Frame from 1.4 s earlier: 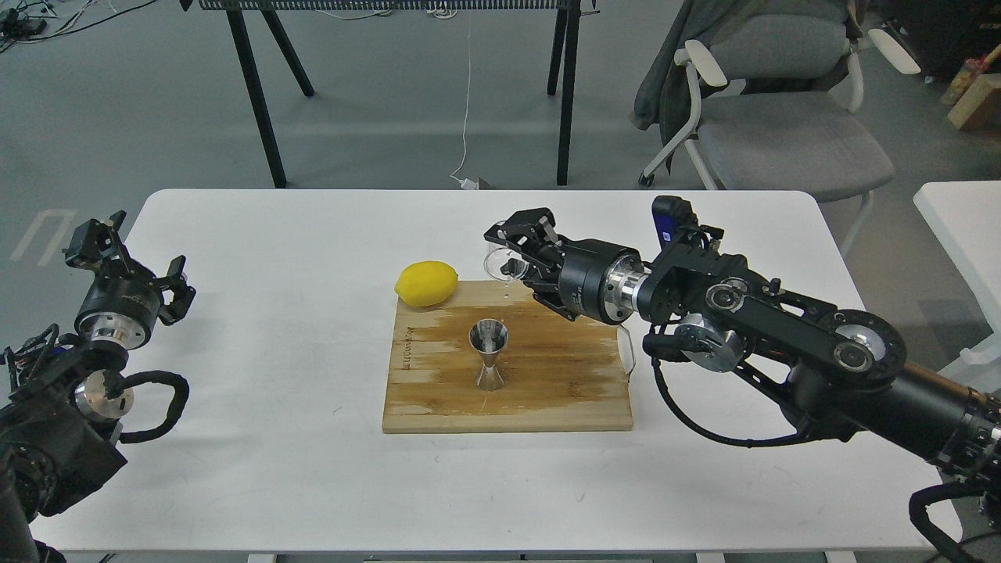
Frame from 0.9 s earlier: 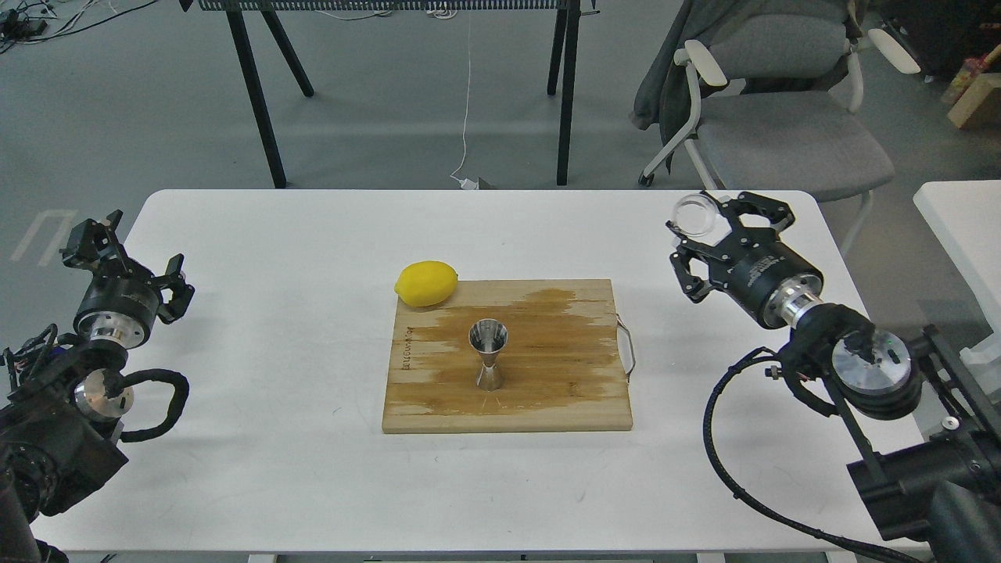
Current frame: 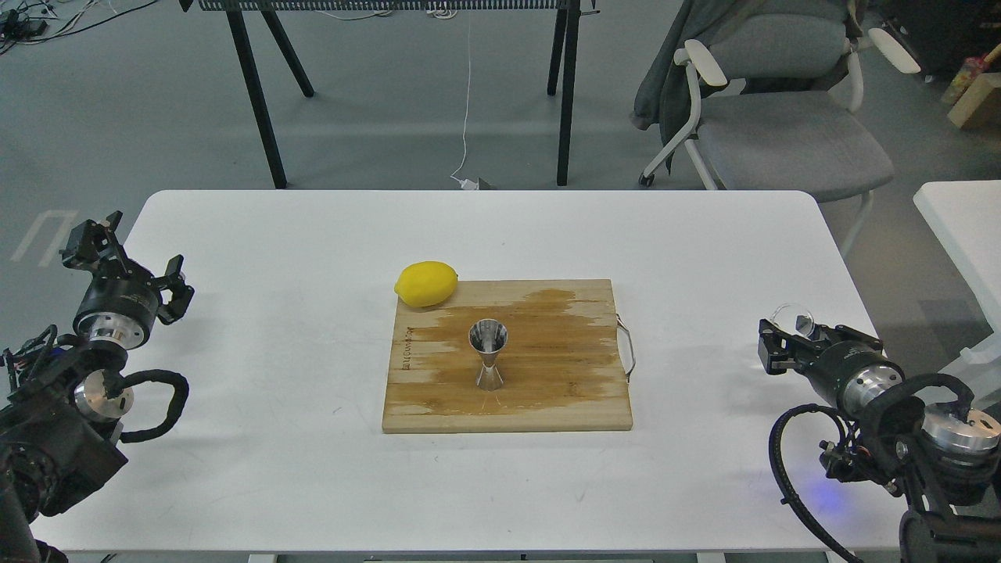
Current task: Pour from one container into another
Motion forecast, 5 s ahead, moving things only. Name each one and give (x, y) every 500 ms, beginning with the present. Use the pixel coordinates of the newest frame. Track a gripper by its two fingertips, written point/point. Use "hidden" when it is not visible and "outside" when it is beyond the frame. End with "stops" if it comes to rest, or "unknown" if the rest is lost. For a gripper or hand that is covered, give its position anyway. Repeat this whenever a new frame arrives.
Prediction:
small clear glass cup: (791, 330) (777, 331) (759, 334) (750, 337) (746, 340) stops
robot's left gripper: (116, 219)/(172, 259) (117, 221)/(173, 261) (118, 221)/(174, 261) (118, 221)/(175, 261) (121, 222)/(177, 262) (120, 222)/(176, 262) (109, 217)/(167, 257) (55, 171)/(122, 212) (72, 166)/(135, 208) (134, 156)/(190, 205) (203, 136)/(258, 191)
robot's right gripper: (793, 317)/(775, 318) (778, 318)/(760, 319) (764, 321)/(744, 323) (759, 324)/(733, 328) (768, 327)/(725, 334) (776, 328)/(719, 337) (796, 286)/(735, 300) (824, 135)/(757, 180) (823, 98)/(756, 151) (828, 90)/(760, 146) (833, 130)/(767, 179)

